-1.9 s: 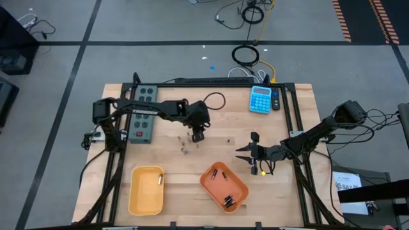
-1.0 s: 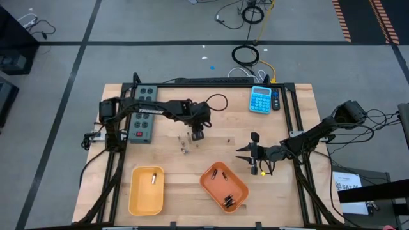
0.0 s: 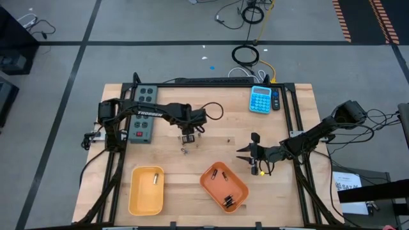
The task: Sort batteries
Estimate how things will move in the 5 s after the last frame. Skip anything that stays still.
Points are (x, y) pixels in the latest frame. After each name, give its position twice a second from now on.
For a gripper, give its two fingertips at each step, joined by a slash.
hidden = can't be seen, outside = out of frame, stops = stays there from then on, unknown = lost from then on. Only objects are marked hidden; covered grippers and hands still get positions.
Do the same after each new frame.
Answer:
yellow tray: (146, 190) (146, 190) (146, 190) (146, 190) (146, 190) (146, 190) (147, 189) (147, 188) (148, 183) (152, 172) (153, 168)
robot's left gripper: (189, 124)/(190, 129) (189, 122)/(191, 127) (192, 122)/(193, 127) (192, 123)/(193, 128) (192, 123)/(193, 126) (198, 120)/(198, 122) (162, 163)/(163, 165) (153, 175)/(154, 177) (155, 165)/(158, 168) (156, 151)/(158, 154) (156, 162)/(158, 165)

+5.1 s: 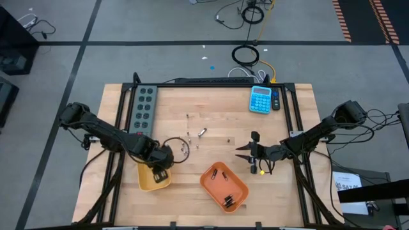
robot's left gripper: (162, 166)/(163, 170) (188, 156)/(188, 160) (190, 134)/(191, 137) (186, 112)/(188, 117) (187, 110)/(190, 116) (187, 111)/(190, 116) (188, 113)/(190, 118) (189, 110)/(190, 111) (164, 145)/(165, 146) (163, 158)/(163, 159) (157, 158)/(158, 160)
robot's right gripper: (235, 154)/(236, 150) (235, 154)/(236, 149) (235, 154)/(236, 150) (239, 142)/(240, 138) (240, 134)/(242, 130) stops

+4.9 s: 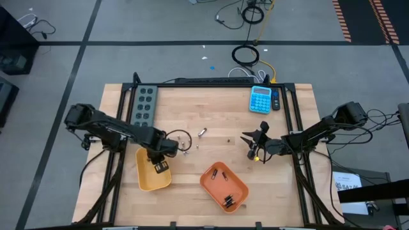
silver battery: (183, 144) (183, 144) (183, 144) hidden hidden hidden hidden hidden hidden hidden (155, 174)
robot's left gripper: (157, 159)/(158, 161) (158, 158)/(160, 161) (180, 139)/(181, 143) (182, 138)/(183, 145) (185, 140)/(186, 147) (185, 142)/(185, 146) (184, 142)/(184, 144) (165, 145)/(165, 147) (156, 161)/(157, 163) (157, 158)/(159, 162) (172, 144)/(174, 148)

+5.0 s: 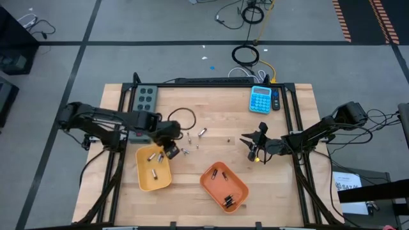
robot's left gripper: (172, 144)/(174, 148) (189, 138)/(190, 144) (193, 130)/(193, 138) (199, 127)/(200, 135) (202, 129)/(203, 136) (201, 131)/(202, 138) (201, 132)/(201, 136) (200, 132)/(200, 134) (175, 130)/(176, 132) (157, 159)/(158, 160) (156, 161)/(158, 164)

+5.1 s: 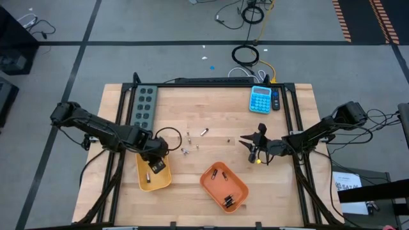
silver battery: hidden (162, 169) (162, 176) (162, 182) stops
silver battery: (204, 132) (204, 132) (204, 132) hidden hidden hidden hidden hidden hidden (150, 167) (151, 168)
robot's left gripper: (155, 160)/(158, 164) (175, 155)/(177, 159) (197, 122)/(199, 126) (206, 121)/(208, 128) (203, 125)/(206, 132) (200, 129)/(200, 131) (201, 130)/(201, 131) (182, 127)/(182, 128) (148, 155)/(149, 157) (168, 137)/(170, 146) (185, 134)/(187, 142)
robot's right gripper: (239, 140)/(240, 137) (239, 140)/(240, 137) (239, 140)/(241, 137) (240, 139)/(242, 136) (240, 140)/(241, 137) (240, 140)/(241, 137) (239, 140)/(240, 137) (240, 144)/(242, 141) (238, 149)/(239, 147) (233, 153)/(234, 151) (232, 143)/(234, 140)

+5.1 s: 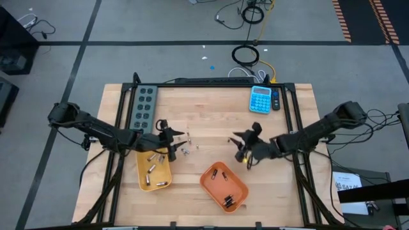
orange tray: (224, 187) (224, 187) (224, 187) (224, 187) (224, 187) (224, 187) (224, 187) (224, 187) (224, 187) (226, 185) (234, 175)
silver battery: (151, 169) (153, 170) (155, 172) (157, 174) (160, 177) stops
small dark battery: (228, 141) (228, 141) (228, 141) (228, 141) (228, 141) (228, 140) (230, 146) (229, 162) (222, 175) hidden hidden
robot's left gripper: (185, 133)/(187, 141) (186, 134)/(187, 142) (189, 129)/(190, 138) (188, 133)/(189, 142) (189, 134)/(190, 142) (190, 128)/(192, 137) (192, 132)/(193, 138) (190, 136)/(191, 143) (189, 141)/(189, 148) (194, 141)/(194, 147) (194, 139)/(195, 145)
robot's right gripper: (231, 139)/(234, 134) (230, 138)/(233, 133) (233, 140)/(235, 134) (232, 142)/(235, 136) (226, 141)/(228, 134) (225, 140)/(227, 136) (234, 139)/(234, 138) (226, 172)/(226, 172) (223, 183)/(224, 175) (219, 187)/(220, 180) (235, 170)/(236, 164)

